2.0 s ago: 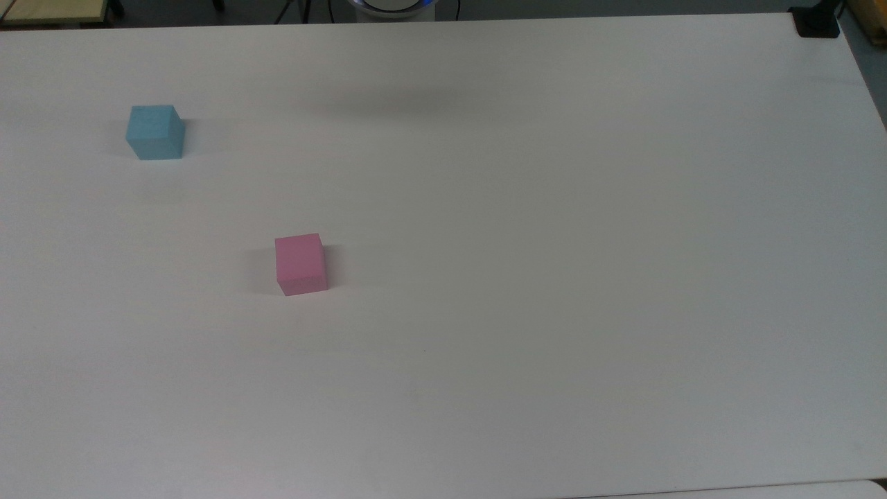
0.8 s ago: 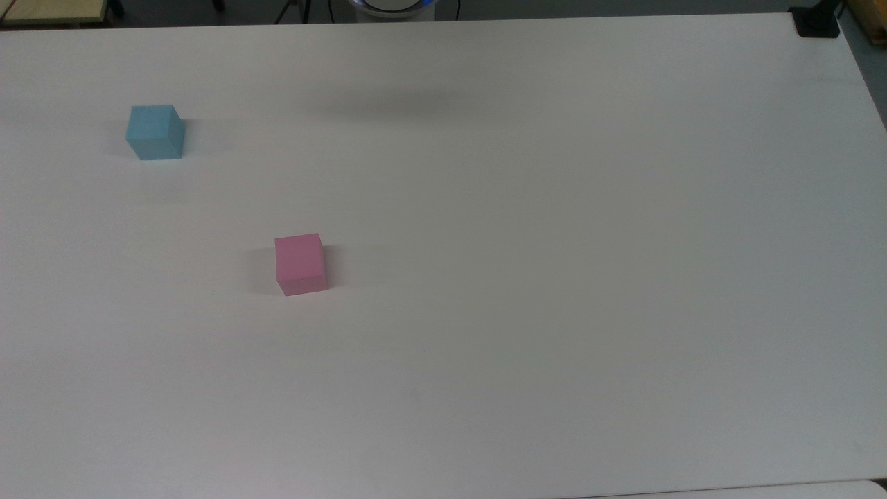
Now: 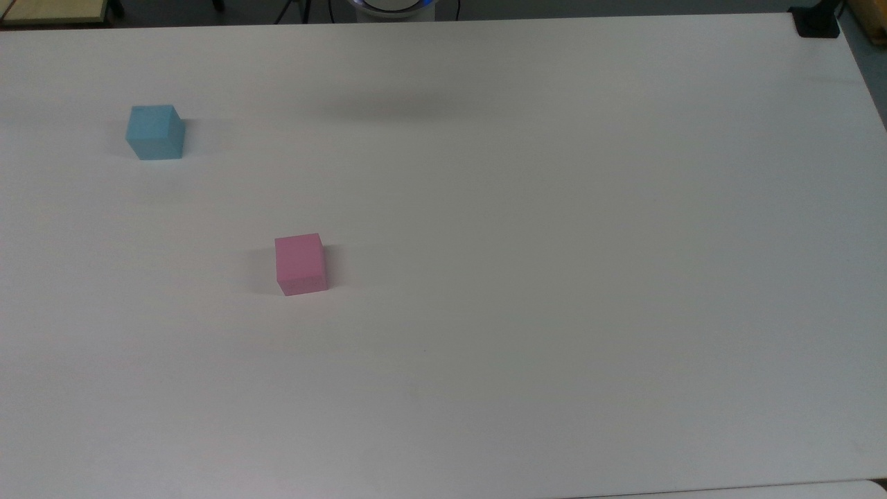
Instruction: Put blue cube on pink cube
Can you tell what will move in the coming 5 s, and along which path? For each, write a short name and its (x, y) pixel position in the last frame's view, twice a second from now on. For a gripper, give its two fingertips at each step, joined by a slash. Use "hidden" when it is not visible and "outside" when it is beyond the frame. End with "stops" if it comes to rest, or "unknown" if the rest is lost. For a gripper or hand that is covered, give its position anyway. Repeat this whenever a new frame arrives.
robot gripper: outside outside outside outside outside outside (107, 21)/(179, 21) (96, 73)/(162, 76) (100, 93)/(162, 94) (112, 108)/(174, 108) (129, 122)/(187, 123)

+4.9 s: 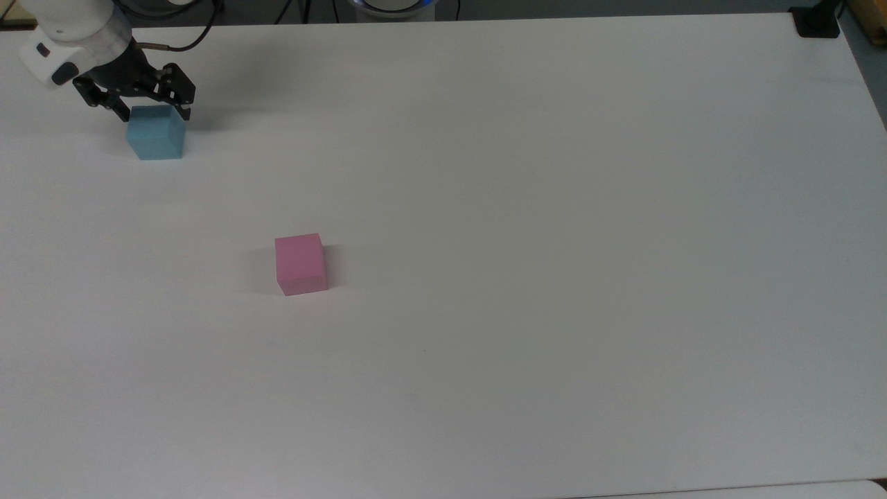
blue cube: (155, 132) (166, 130) (159, 99) (167, 65) (196, 55) (229, 104) (261, 180) (287, 230) (287, 248) stops
robot gripper: (126, 119)/(187, 119) (139, 128)/(187, 134) (130, 94)/(181, 102) (134, 58)/(191, 67) (161, 47)/(221, 56) (195, 95)/(254, 107) (230, 173)/(286, 185) (258, 224)/(311, 232) (261, 241)/(312, 251) stops

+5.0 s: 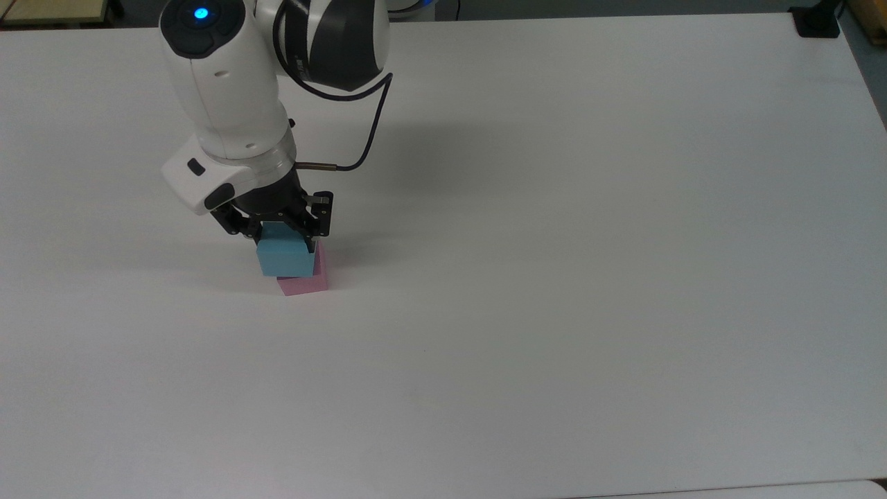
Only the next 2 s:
robot gripper: (259, 243)/(310, 252) (259, 244)/(312, 252) (250, 246)/(320, 250) (221, 199)/(299, 207) (183, 59)/(266, 74)

